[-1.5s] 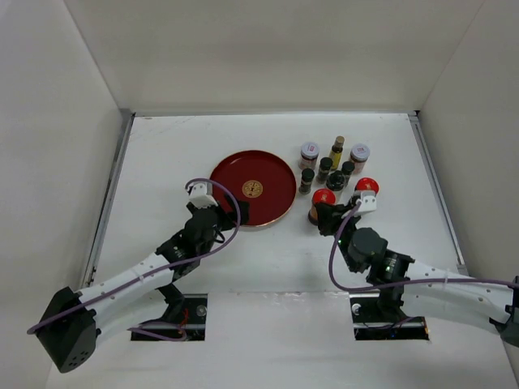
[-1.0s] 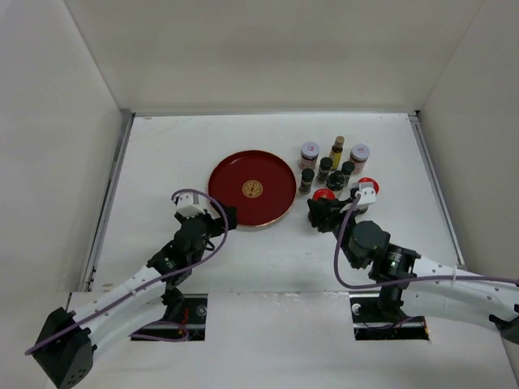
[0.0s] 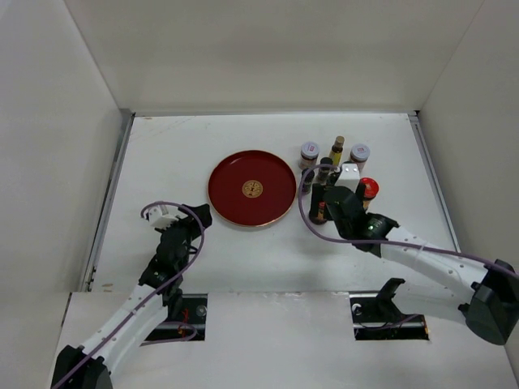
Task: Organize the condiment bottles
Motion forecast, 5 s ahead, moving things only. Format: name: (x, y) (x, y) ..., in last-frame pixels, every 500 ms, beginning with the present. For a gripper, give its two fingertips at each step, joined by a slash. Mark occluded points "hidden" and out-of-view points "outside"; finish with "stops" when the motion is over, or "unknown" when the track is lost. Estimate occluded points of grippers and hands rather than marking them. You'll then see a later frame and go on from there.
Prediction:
red-lidded sauce jar: (321, 206) (316, 207) (311, 207) hidden (236, 165) (238, 161) stops
robot's right gripper: (315, 200)/(343, 199) (307, 201)/(334, 200) (302, 203)/(324, 199) (251, 170)/(272, 165) (229, 160)/(249, 155) (230, 155)/(255, 151) (280, 153)/(296, 153) (296, 170)/(317, 170) (298, 172)/(311, 171) (285, 149)/(298, 150) (258, 150)/(270, 149)

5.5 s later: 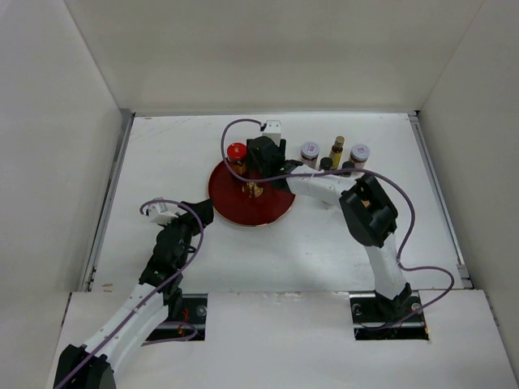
white shaker with black cap: (333, 187) hidden (333, 187) (333, 187) (311, 180) (236, 182) (223, 182) stops
robot's right gripper: (252, 157)/(272, 157) (293, 154)/(318, 158) (327, 174)/(352, 180) (327, 176)/(346, 179) (306, 169)/(325, 170) (228, 173)/(247, 169) (215, 174)/(233, 170) (221, 172)/(245, 168) (347, 171)/(371, 180) (354, 185)/(381, 195) (354, 187)/(374, 194)

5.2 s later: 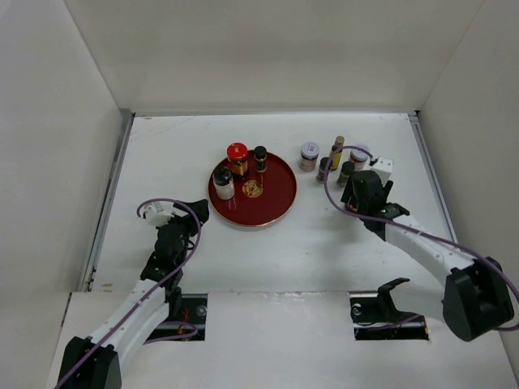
red-lidded sauce jar: (358, 194) (316, 186) (274, 165) stops
small black-capped spice bottle: (324, 169) hidden (324, 169) hidden hidden hidden (322, 171) hidden (243, 185) stops
robot's right gripper: (350, 190)/(371, 196) (306, 178)/(328, 179) (263, 163)/(282, 161) (262, 154)/(288, 153) (303, 150)/(319, 151) (317, 158)/(336, 160) (320, 162)/(332, 163) (263, 174)/(277, 172) (241, 177)/(253, 174) (235, 180)/(252, 176) (279, 156)/(289, 156)

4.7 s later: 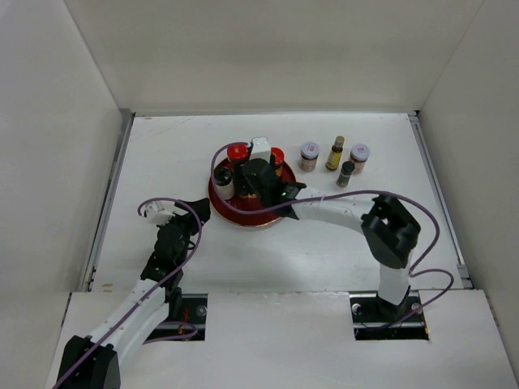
small black-capped spice bottle: (345, 173) (345, 173) (342, 174) (335, 176) (265, 195) (235, 203) stops
white-lidded jar: (308, 156) (308, 156) (308, 156) (308, 156) (308, 156) (308, 156) (308, 156) (308, 156) (308, 156) (308, 156) (304, 173)
robot's right gripper: (238, 177)/(259, 172) (336, 152)/(355, 157) (341, 164)/(361, 169) (339, 166)/(351, 169) (255, 188)/(267, 186) (225, 198)/(237, 194) (229, 197)/(251, 191) (299, 155)/(323, 158) (301, 143)/(324, 144) (302, 145)/(319, 146) (298, 160)/(316, 160)

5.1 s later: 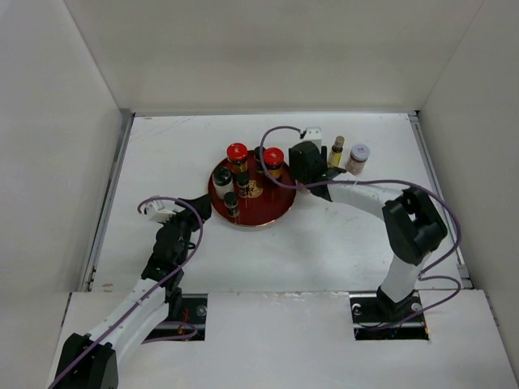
white-lidded jar: (302, 177) (270, 199) (261, 195) stops
slim yellow-labelled bottle: (335, 153) (335, 153) (335, 153) hidden (335, 153) (326, 154) (315, 156) (290, 175) (287, 180) stops
robot's right gripper: (296, 168)/(314, 166) (260, 185)/(280, 181) (245, 182)/(268, 178) (284, 168)/(300, 167) (327, 142)/(349, 145) (328, 137)/(344, 138) (335, 142)/(344, 143) (283, 162)/(292, 161) (281, 165)/(290, 164) (285, 165)/(306, 164) (351, 151)/(376, 160)

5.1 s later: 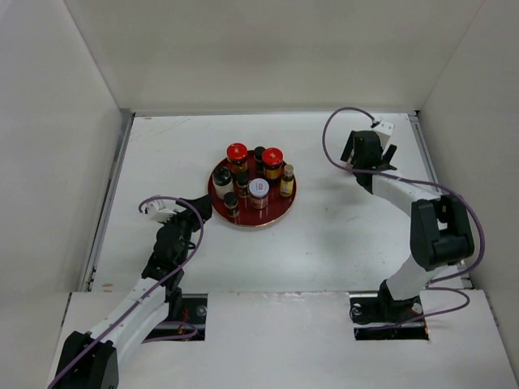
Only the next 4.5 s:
white-lidded jar: (358, 159) (358, 159) (353, 168) hidden (277, 200) stops
robot's left gripper: (194, 205)/(208, 195) (195, 206)/(209, 196) (195, 206)/(209, 196) (195, 205)/(209, 195) (195, 205)/(209, 195) (195, 205)/(209, 195) (193, 205)/(210, 193) (194, 216)/(212, 203) (179, 214)/(200, 195) (175, 214)/(196, 195)
robot's right gripper: (352, 152)/(377, 161) (347, 146)/(369, 153) (348, 161)/(366, 166) (292, 194)/(312, 194) (269, 193)/(289, 191) (265, 196)/(284, 193) (265, 187)/(294, 184) (313, 189)/(341, 193) (316, 191)/(344, 196) (313, 194)/(340, 198)

